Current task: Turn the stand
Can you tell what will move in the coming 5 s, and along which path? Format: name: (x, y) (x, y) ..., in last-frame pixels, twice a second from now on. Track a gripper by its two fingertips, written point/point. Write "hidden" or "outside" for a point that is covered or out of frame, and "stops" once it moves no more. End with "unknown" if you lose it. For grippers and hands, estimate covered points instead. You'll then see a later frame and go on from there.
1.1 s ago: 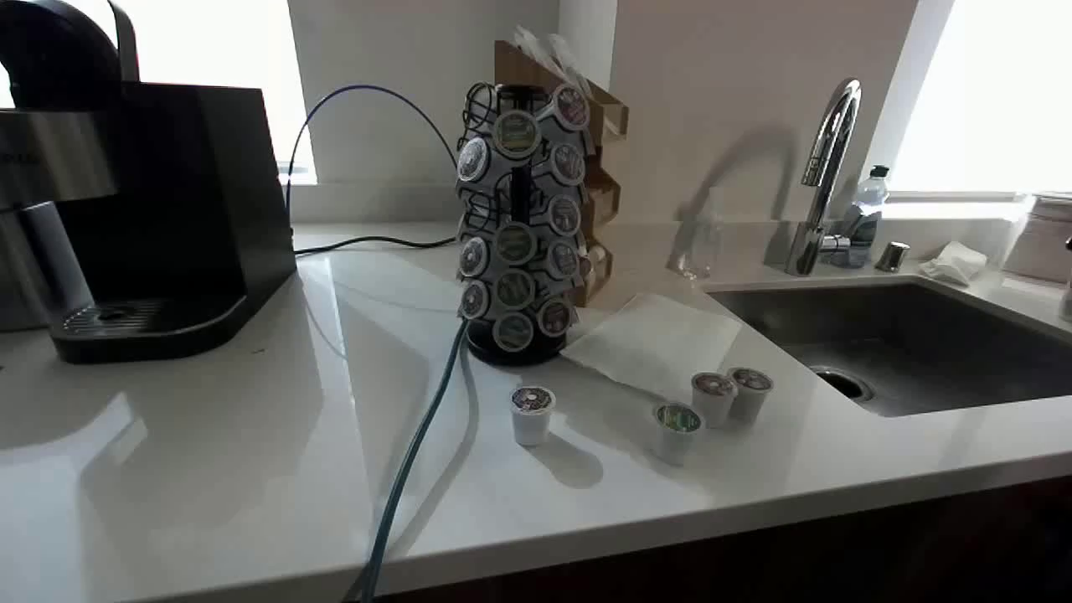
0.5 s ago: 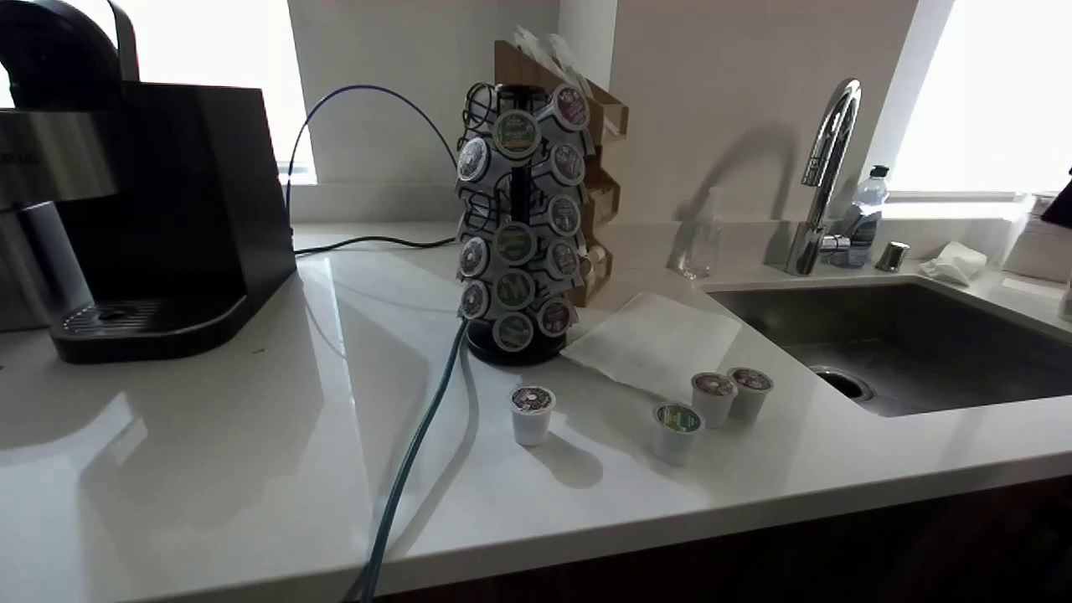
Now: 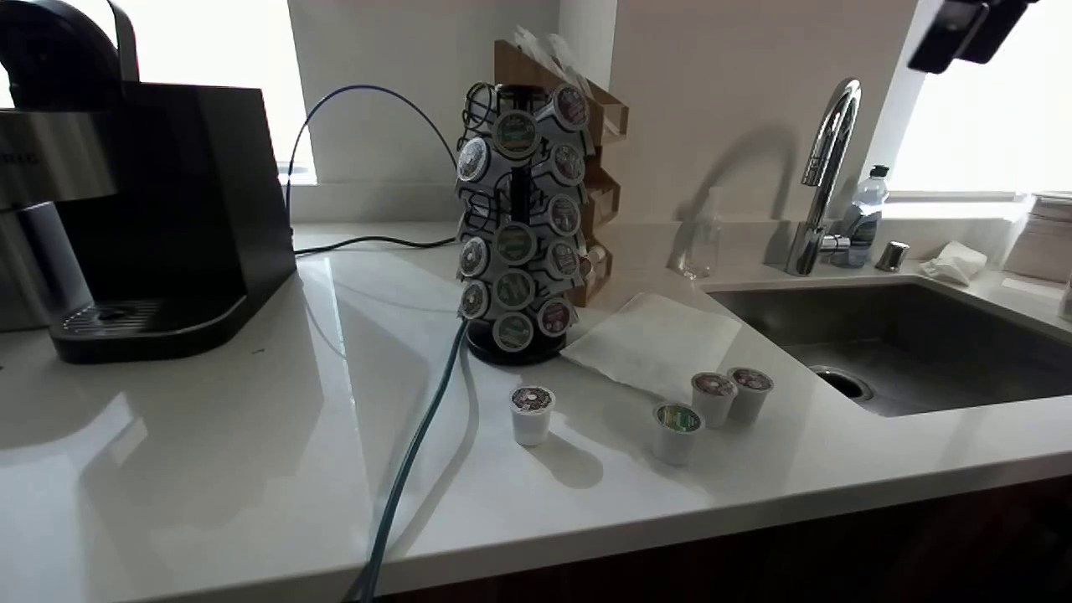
black robot gripper: (925, 69)/(973, 60) (781, 0)/(813, 2) (678, 0)/(717, 5) (626, 1)/(669, 9) (574, 2)/(621, 13) (542, 20)/(573, 29) (509, 38)/(525, 44) (494, 52)/(504, 57) (492, 64)/(502, 69) (489, 76)/(499, 81) (494, 80)/(504, 84)

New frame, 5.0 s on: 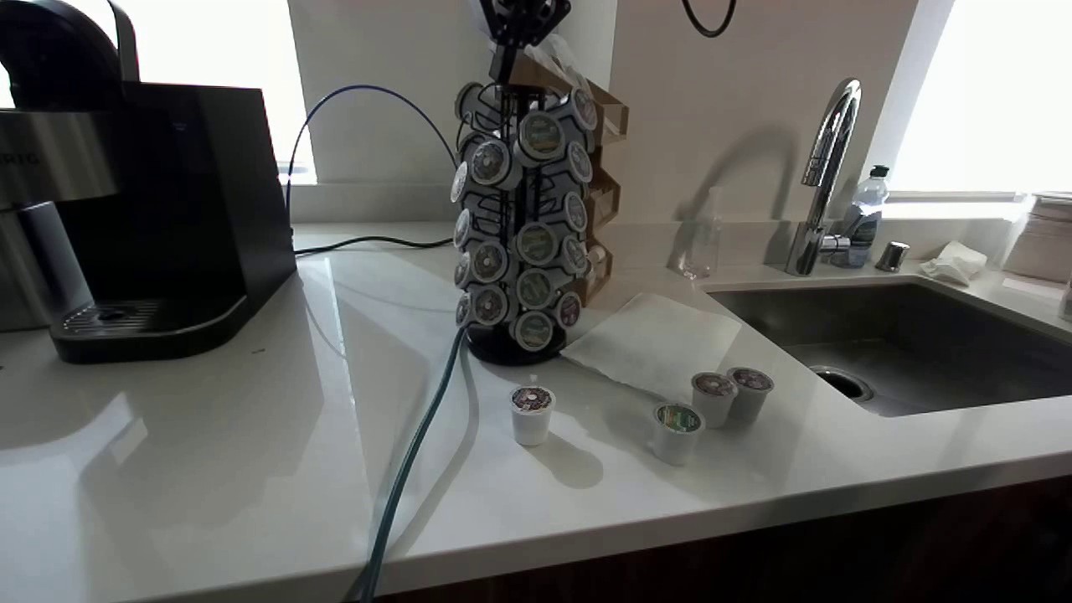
black robot gripper: (494, 80)/(504, 84) (502, 84)/(509, 85) (509, 86)/(514, 87) (521, 89)/(526, 89) (531, 91)/(536, 91) (531, 91)/(536, 91) (526, 87)/(531, 87) (515, 77)/(529, 80) (515, 61)/(535, 66) (569, 13)/(580, 17) outside

